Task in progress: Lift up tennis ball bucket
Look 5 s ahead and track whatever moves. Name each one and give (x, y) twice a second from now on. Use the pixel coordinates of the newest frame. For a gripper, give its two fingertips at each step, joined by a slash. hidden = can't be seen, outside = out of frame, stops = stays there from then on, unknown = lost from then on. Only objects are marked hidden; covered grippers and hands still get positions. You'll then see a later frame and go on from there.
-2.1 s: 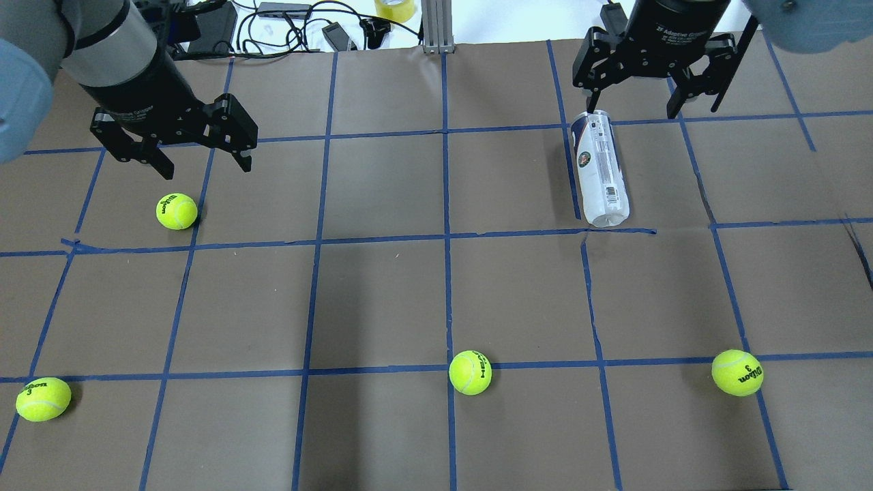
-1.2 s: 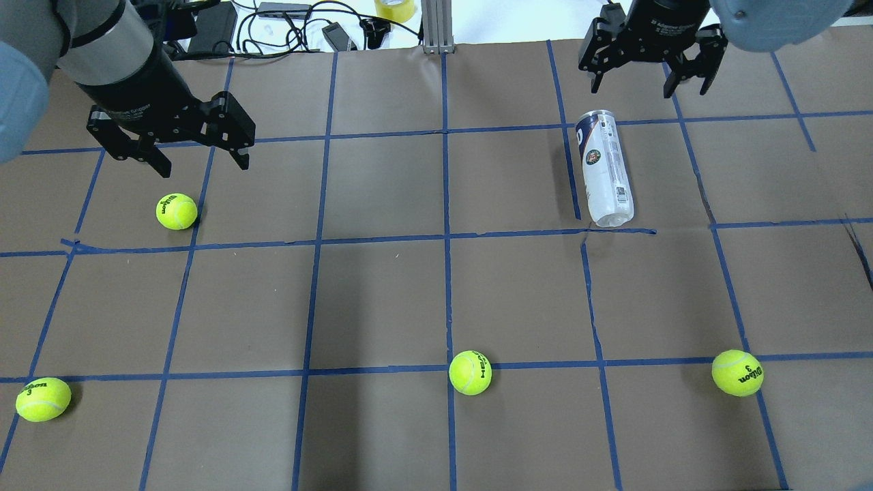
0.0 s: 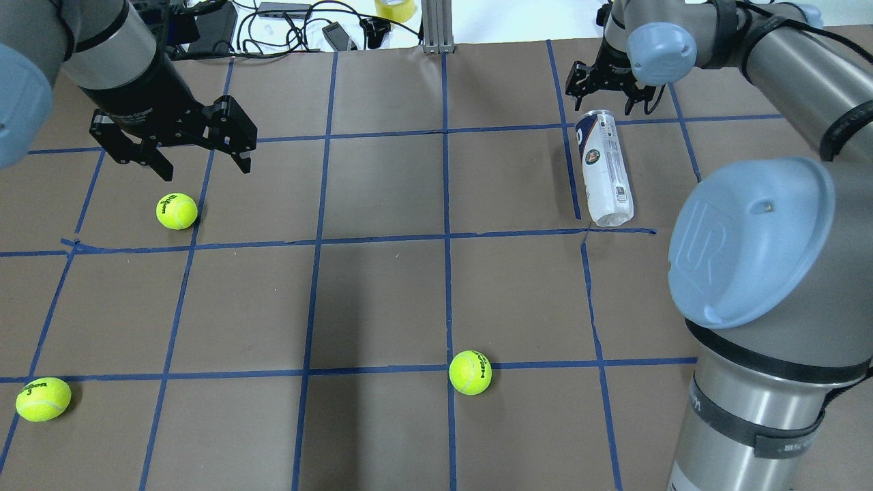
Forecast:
white and navy tennis ball can: (604, 168) (604, 168) (606, 168) (595, 160) (528, 155) (472, 169) (416, 198) (424, 196) (421, 206) stops
robot's left gripper: (175, 176)/(245, 169) (176, 178)/(247, 171) (176, 178)/(247, 170) (175, 178)/(246, 170) (174, 177)/(245, 169) (140, 174)/(212, 162) (106, 173)/(178, 159) (103, 175)/(175, 165) (99, 174)/(172, 165) (99, 173)/(172, 163) (126, 173)/(191, 158)
robot's right gripper: (579, 113)/(624, 117) (576, 129)/(620, 131) (577, 127)/(615, 128) (559, 118)/(597, 115) (468, 127)/(500, 106) (395, 174)/(411, 140) (351, 210)/(361, 173) (367, 211)/(373, 174) (365, 220)/(371, 181) (357, 217)/(364, 172) (415, 164)/(437, 121)

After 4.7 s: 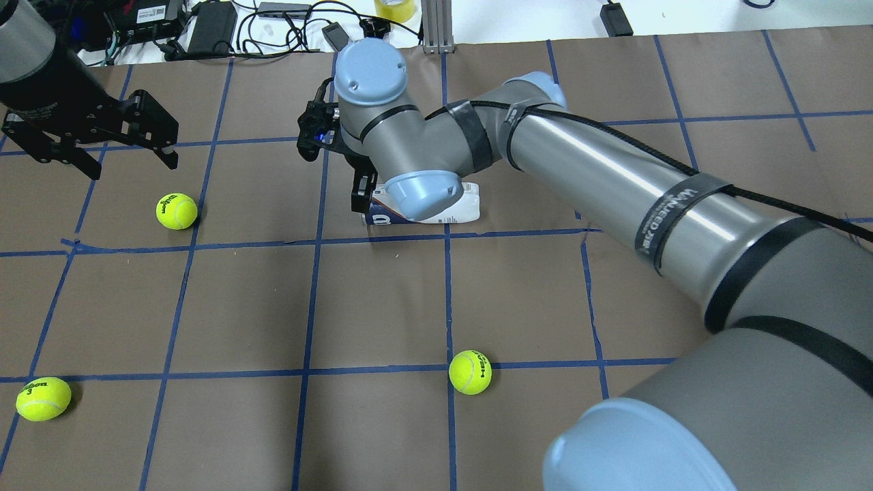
white and navy tennis ball can: (420, 207) (420, 207) (420, 207) (420, 207) (420, 207) (421, 207) (421, 207) (417, 199) (406, 180) (374, 156) (343, 133)
robot's left gripper: (102, 173)/(173, 163) (155, 170)/(214, 151) (247, 168)/(288, 144) (300, 177)/(333, 152) (333, 199)/(365, 177) (353, 209)/(385, 189) (364, 215)/(396, 196) (385, 206)/(396, 198) (373, 146)/(376, 143) (332, 97)/(334, 95) (337, 104)/(339, 104)
robot's right gripper: (367, 201)/(377, 156) (450, 149)/(479, 107) (533, 126)/(583, 95) (576, 137)/(643, 126) (617, 119)/(696, 113) (614, 104)/(692, 101) (606, 106)/(682, 105) (603, 113)/(678, 112) (604, 108)/(679, 107) (624, 89)/(706, 87) (622, 92)/(704, 91)

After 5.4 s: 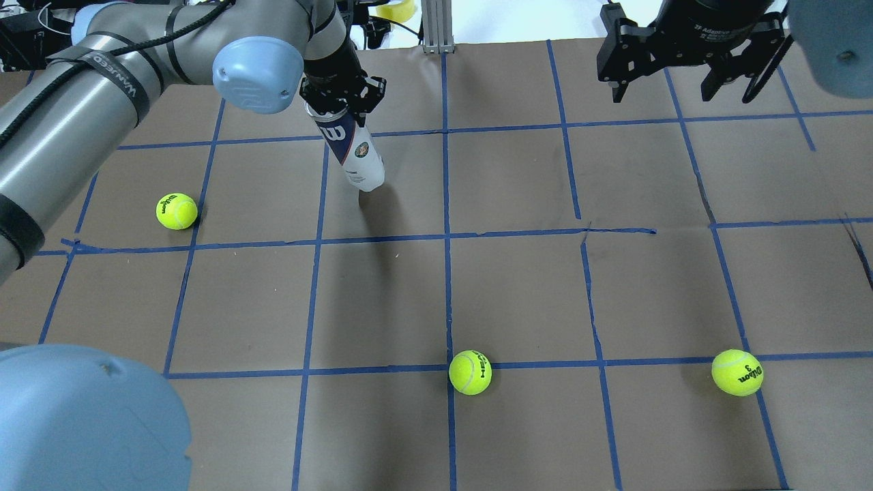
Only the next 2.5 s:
robot's left gripper: (356, 121)/(359, 121) (358, 135)/(373, 135) (344, 118)/(394, 119) (298, 83)/(360, 82) (223, 99)/(289, 93) (169, 144)/(236, 135)
robot's right gripper: (619, 95)/(700, 93) (615, 88)/(695, 87) (612, 82)/(690, 82) (615, 75)/(694, 77) (614, 76)/(694, 80) (614, 88)/(695, 91)

